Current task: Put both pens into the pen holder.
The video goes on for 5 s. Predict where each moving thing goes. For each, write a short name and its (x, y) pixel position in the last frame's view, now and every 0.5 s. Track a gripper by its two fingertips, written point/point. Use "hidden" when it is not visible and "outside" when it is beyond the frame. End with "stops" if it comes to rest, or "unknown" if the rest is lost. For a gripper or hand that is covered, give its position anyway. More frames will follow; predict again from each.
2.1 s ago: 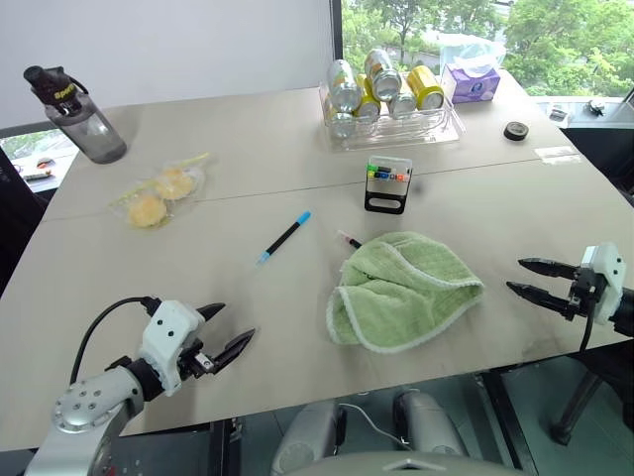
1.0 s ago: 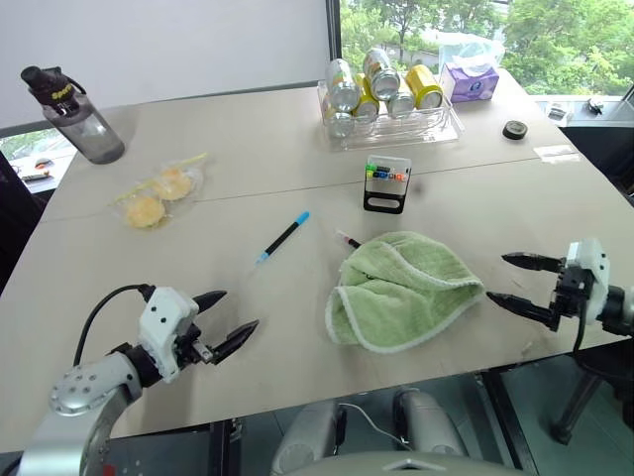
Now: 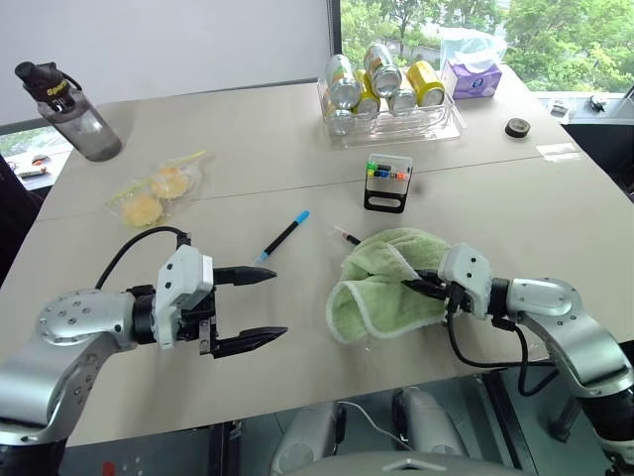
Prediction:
green towel: (396, 284) (462, 228) (529, 171) (513, 196) stops
blue and black pen: (282, 238) (282, 238) (282, 238) (282, 238) (282, 238) (289, 229) (312, 212) (356, 211) (362, 195) (376, 140) (371, 164)
left gripper: (277, 275)/(288, 328) (279, 262)/(295, 312) (288, 255)/(306, 304) (271, 253)/(297, 289) (256, 252)/(278, 268) (269, 249)/(276, 255) (292, 240)/(297, 246) (325, 247)/(331, 254) (315, 244)/(328, 260) (283, 216)/(304, 241) (274, 207)/(299, 232)
right gripper: (408, 272)/(402, 282) (492, 184)/(488, 189) (556, 131)/(541, 146) (496, 192)/(472, 226) (421, 245)/(405, 289) (421, 224)/(402, 263) (405, 198)/(384, 220) (354, 188)/(348, 191) (359, 165)/(353, 170) (366, 112)/(356, 126) (360, 132)/(352, 144)

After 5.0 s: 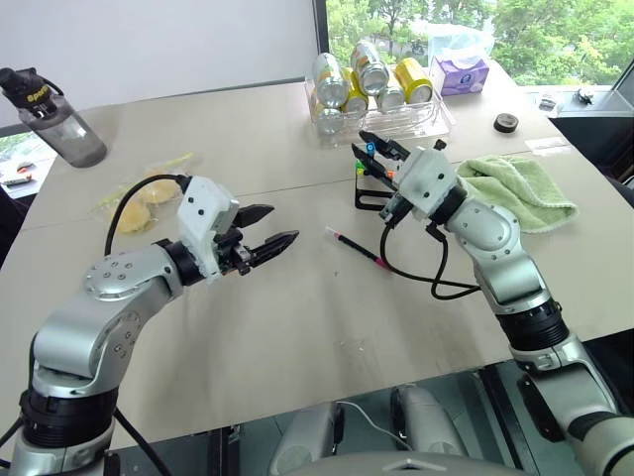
blue and black pen: (371, 164) (373, 178) stops
pink and black pen: (366, 249) (366, 249) (366, 249) (366, 249) (348, 234) (310, 211) (321, 205) (342, 196) (397, 175) (410, 184) (403, 182)
left gripper: (274, 207)/(299, 232) (279, 200)/(305, 224) (274, 231)/(298, 256) (269, 269)/(289, 296) (279, 245)/(301, 269) (283, 205)/(303, 207) (311, 185)/(320, 189) (337, 166)/(345, 173) (407, 154)/(412, 166) (425, 163)/(428, 175) (415, 159)/(419, 170)
right gripper: (360, 132)/(352, 144) (384, 105)/(346, 154) (386, 167)/(357, 203) (386, 247)/(371, 270) (372, 246)/(366, 257) (342, 234)/(338, 243) (367, 235)/(359, 249) (411, 237)/(396, 260) (505, 199)/(479, 221) (518, 218)/(490, 243) (518, 216)/(490, 239)

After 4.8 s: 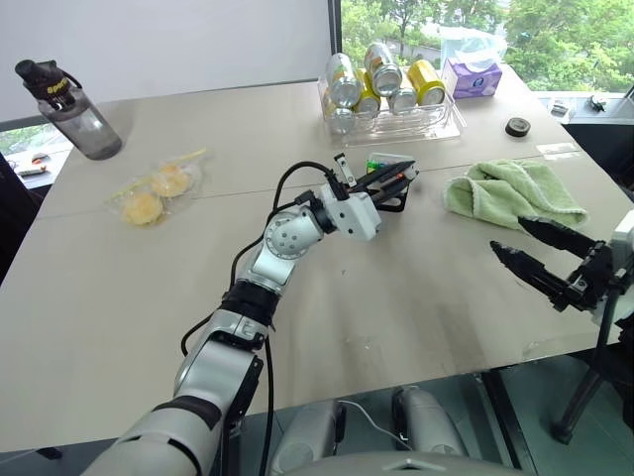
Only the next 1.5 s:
left gripper: (415, 161)/(419, 172) (414, 156)/(418, 167) (411, 145)/(423, 171) (399, 127)/(423, 175)

